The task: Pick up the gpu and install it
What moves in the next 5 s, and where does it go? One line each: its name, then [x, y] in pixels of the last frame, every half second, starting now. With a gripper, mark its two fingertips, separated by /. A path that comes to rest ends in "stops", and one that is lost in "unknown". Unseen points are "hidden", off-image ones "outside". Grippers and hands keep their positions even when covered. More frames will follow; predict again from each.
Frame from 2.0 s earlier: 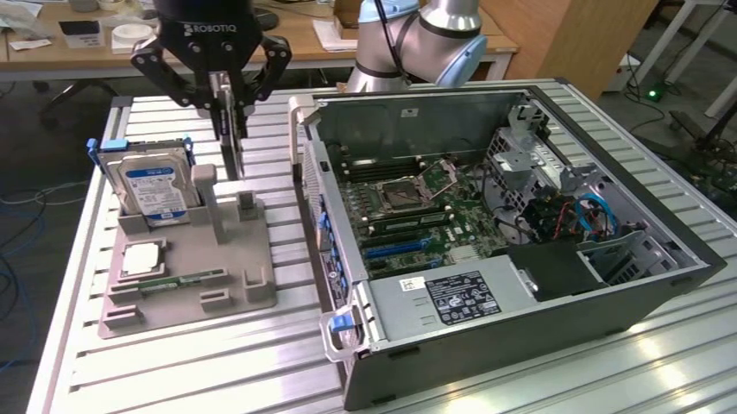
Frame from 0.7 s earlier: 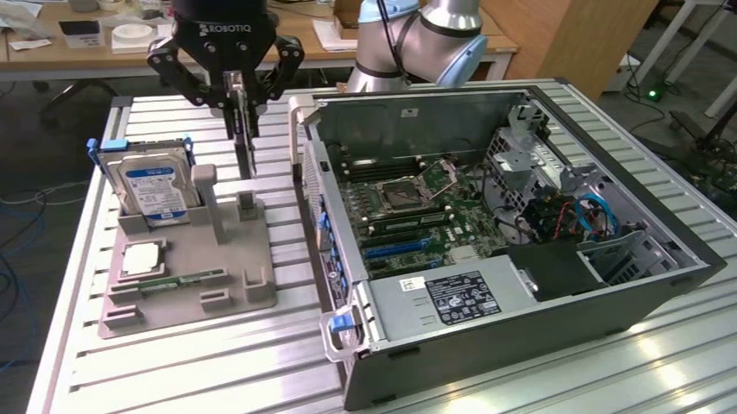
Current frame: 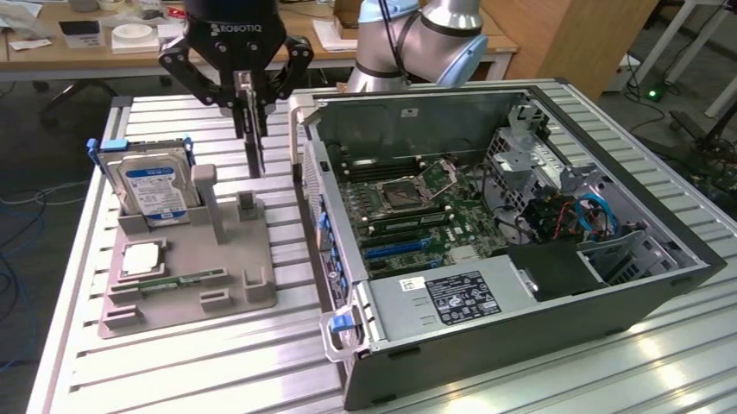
black graphics card: [251, 127] [257, 126] [263, 125] [268, 125] [274, 124] [280, 124] [286, 124] [291, 124] [297, 124] [302, 124] [307, 123]
gripper: [261, 133]/[243, 134] [266, 133]/[248, 134] [271, 132]/[254, 134] [276, 132]/[259, 133] [281, 131]/[264, 133] [286, 131]/[270, 132] [292, 131]/[275, 132] [297, 130]/[280, 132] [302, 130]/[285, 131] [306, 129]/[290, 131] [311, 129]/[294, 130]

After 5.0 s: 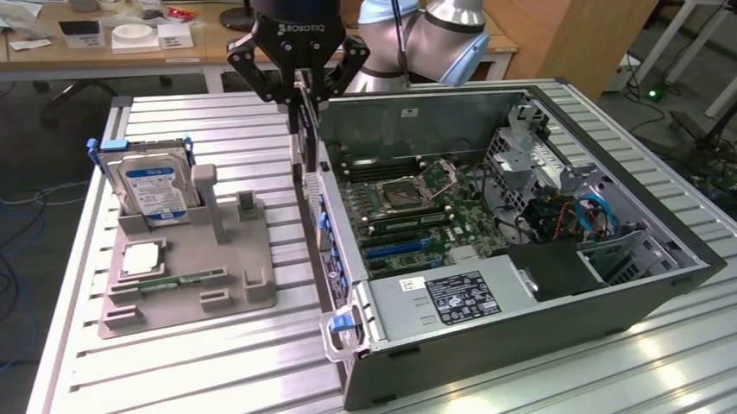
black graphics card: [307, 123] [312, 123] [316, 123] [320, 123] [324, 123] [328, 123] [332, 122] [336, 122] [340, 122] [344, 122] [349, 122]
gripper: [311, 129]/[294, 130] [315, 129]/[299, 130] [319, 128]/[302, 130] [322, 128]/[306, 130] [326, 128]/[310, 129] [329, 128]/[313, 129] [332, 128]/[317, 129] [336, 127]/[320, 128] [340, 127]/[324, 128] [344, 127]/[328, 128] [348, 126]/[332, 128]

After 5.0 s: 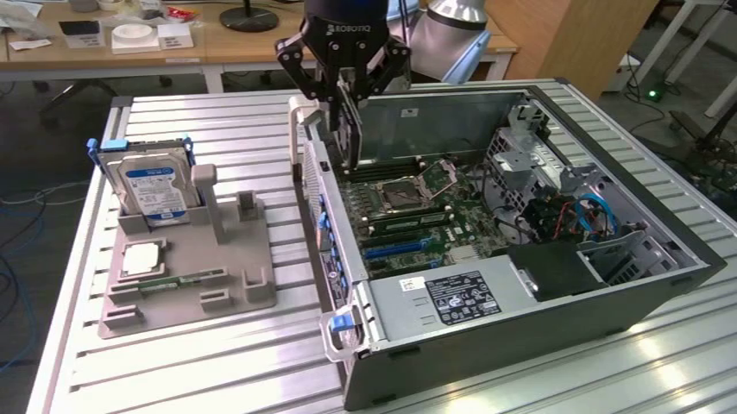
black graphics card: [349, 122] [353, 121] [357, 121] [362, 121] [366, 121] [369, 121] [373, 121] [377, 120] [380, 120] [384, 120] [387, 120]
gripper: [348, 126]/[332, 128] [352, 126]/[336, 127] [356, 126]/[341, 127] [360, 125]/[345, 127] [363, 125]/[348, 126] [368, 125]/[353, 126] [371, 125]/[356, 126] [374, 125]/[359, 126] [376, 125]/[362, 126] [380, 125]/[365, 126] [383, 125]/[368, 126]

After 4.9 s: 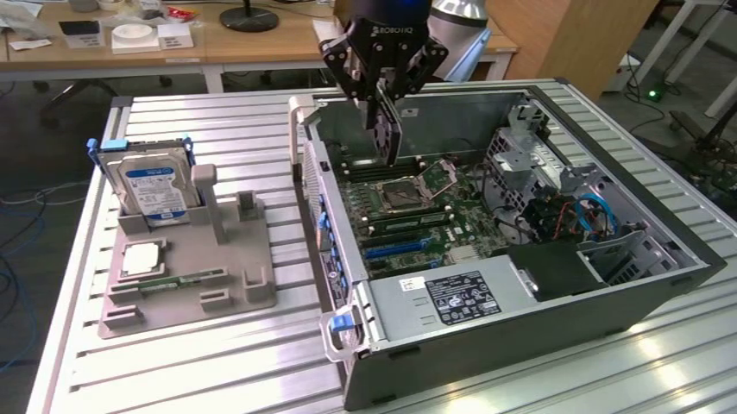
black graphics card: [387, 120] [389, 120] [393, 120] [394, 120] [397, 120] [403, 120] [409, 120] [413, 119] [415, 118] stops
gripper: [382, 125]/[368, 126] [385, 125]/[370, 126] [387, 124]/[373, 126] [389, 124]/[374, 125] [391, 124]/[377, 125] [397, 124]/[383, 125] [403, 123]/[389, 125] [406, 123]/[392, 125] [408, 123]/[394, 124] stops

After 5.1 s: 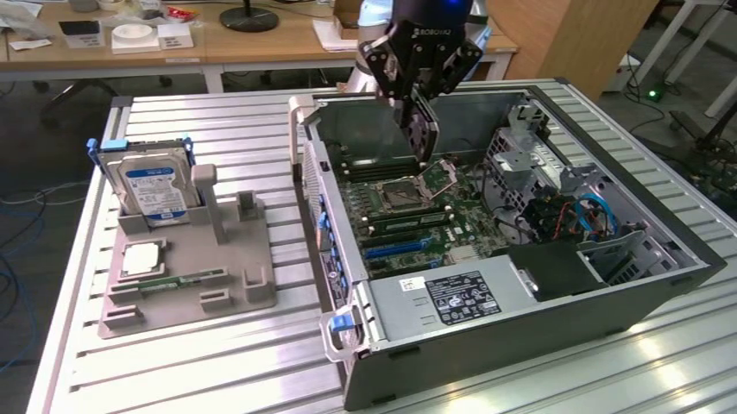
black graphics card: [421, 118] [426, 118] [433, 118] [439, 118] [444, 118] [451, 117] [457, 117] [462, 117] [466, 117] [472, 117] [477, 116]
gripper: [414, 123]/[401, 124] [420, 123]/[406, 124] [426, 122]/[412, 124] [431, 122]/[417, 123] [436, 122]/[423, 123] [442, 122]/[429, 123] [447, 121]/[434, 122] [452, 121]/[439, 122] [457, 121]/[444, 122] [463, 121]/[450, 122] [469, 121]/[456, 122]

